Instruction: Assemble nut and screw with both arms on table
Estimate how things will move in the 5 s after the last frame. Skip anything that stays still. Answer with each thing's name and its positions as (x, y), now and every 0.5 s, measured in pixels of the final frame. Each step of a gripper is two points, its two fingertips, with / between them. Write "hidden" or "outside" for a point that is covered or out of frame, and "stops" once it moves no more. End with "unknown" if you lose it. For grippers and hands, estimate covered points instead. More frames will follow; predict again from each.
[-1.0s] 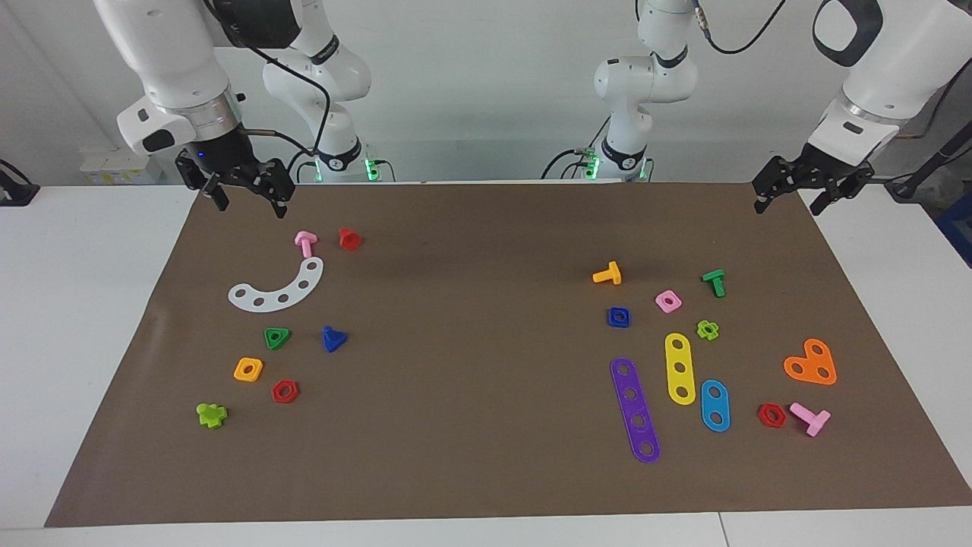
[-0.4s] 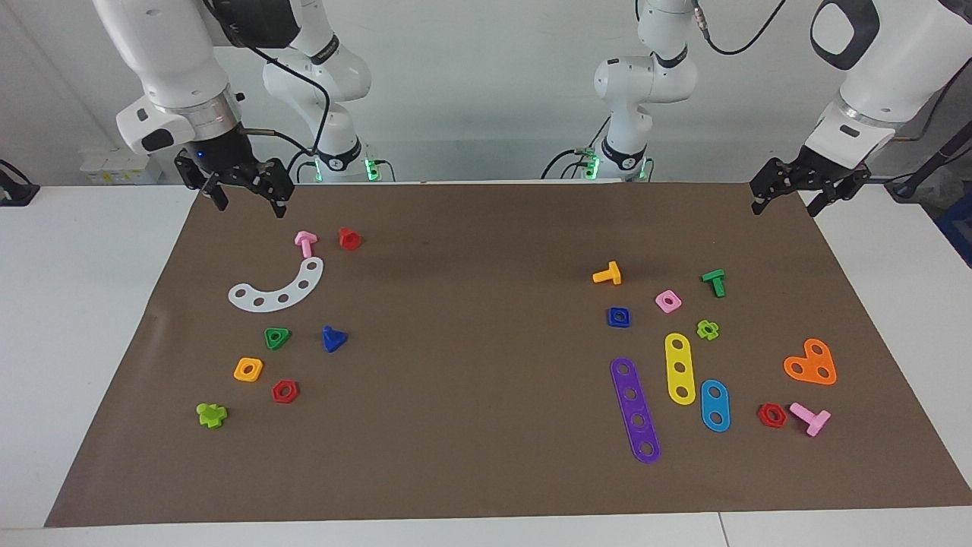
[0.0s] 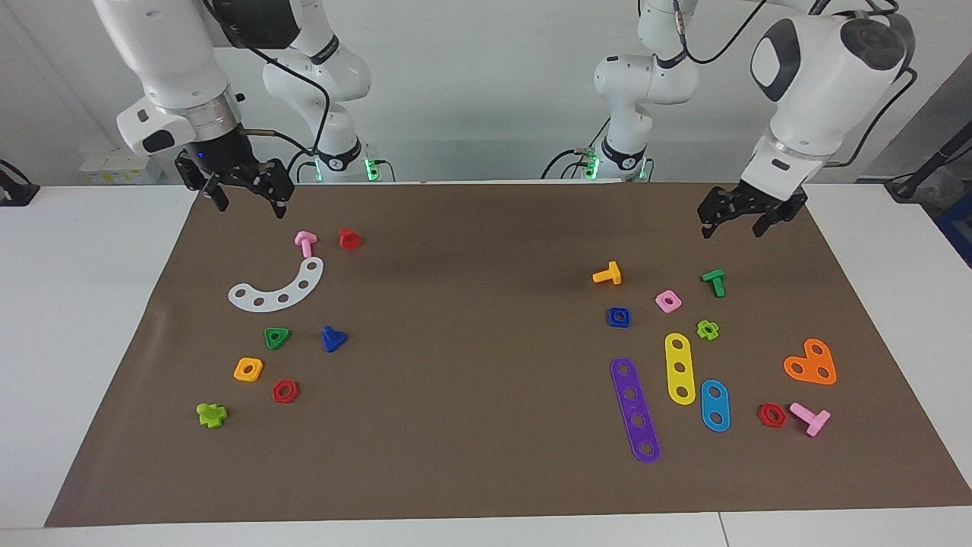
blue triangular-head screw: (334, 339) (334, 339) (334, 339) (334, 339) (334, 339) (351, 338) (420, 332) (483, 327) (489, 321) stops
blue square nut: (618, 318) (618, 318) (618, 318) (618, 318) (622, 317) (629, 316) (649, 310) (662, 305) (647, 304) (582, 303) (519, 309)
robot's left gripper: (710, 234)/(757, 232) (652, 287)/(693, 285) (613, 306)/(651, 306) (605, 315)/(638, 317) (611, 316)/(631, 317) (617, 314)/(637, 316) (638, 307)/(659, 308) (653, 301)/(675, 302) (639, 300)/(660, 300) (577, 298)/(598, 296) (495, 312)/(514, 308)
robot's right gripper: (225, 207)/(279, 213) (243, 259)/(292, 263) (276, 322)/(318, 325) (310, 338)/(345, 337) (319, 338)/(341, 338) (338, 338)/(347, 338) (412, 330)/(421, 330) (478, 326)/(487, 328) (482, 320)/(492, 322) (448, 310)/(489, 318) (326, 278)/(372, 286)

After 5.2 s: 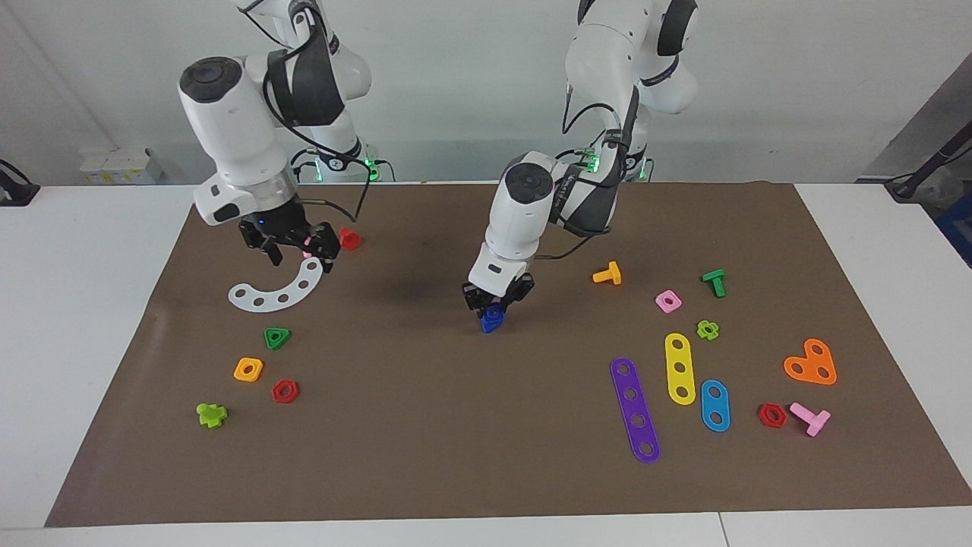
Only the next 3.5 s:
robot's left gripper: (480, 316)/(500, 312) (475, 312)/(494, 309) (476, 309)/(495, 305) (479, 310)/(498, 306) (472, 314)/(509, 307) (543, 317)/(585, 309) (691, 267)/(737, 267) (742, 228)/(793, 229)
robot's right gripper: (278, 262)/(325, 268) (234, 228)/(285, 233) (235, 220)/(288, 224) (240, 220)/(294, 223) (238, 220)/(292, 224) (234, 220)/(288, 224) (235, 218)/(289, 222) (235, 210)/(289, 214)

